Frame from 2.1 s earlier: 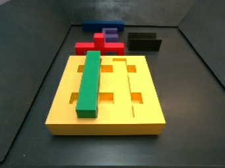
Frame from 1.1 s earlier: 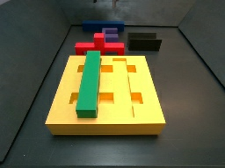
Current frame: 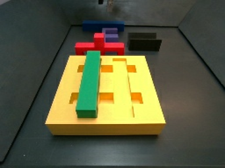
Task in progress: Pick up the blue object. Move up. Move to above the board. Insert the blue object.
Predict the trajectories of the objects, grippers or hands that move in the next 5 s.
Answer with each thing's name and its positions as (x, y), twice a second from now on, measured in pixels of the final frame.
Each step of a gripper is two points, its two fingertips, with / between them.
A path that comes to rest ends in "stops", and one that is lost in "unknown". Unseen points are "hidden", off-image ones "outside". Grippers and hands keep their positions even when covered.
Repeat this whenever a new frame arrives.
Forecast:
robot gripper: (109, 12)/(110, 5) (108, 17)/(108, 10) (106, 22)/(106, 15) (104, 27)/(105, 20) (102, 28)/(103, 22) (101, 26)/(102, 22) (102, 26)/(102, 22) (102, 27)/(103, 23) outside outside outside

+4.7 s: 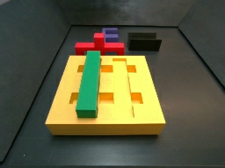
long blue bar: hidden hidden hidden hidden hidden hidden (108, 9) (113, 27) (122, 57) (123, 72) (121, 80)
robot gripper: outside outside outside outside outside outside (122, 3)/(96, 3) (126, 21)/(102, 22) (133, 52)/(110, 53) (133, 68)/(112, 69) (131, 76)/(111, 76)

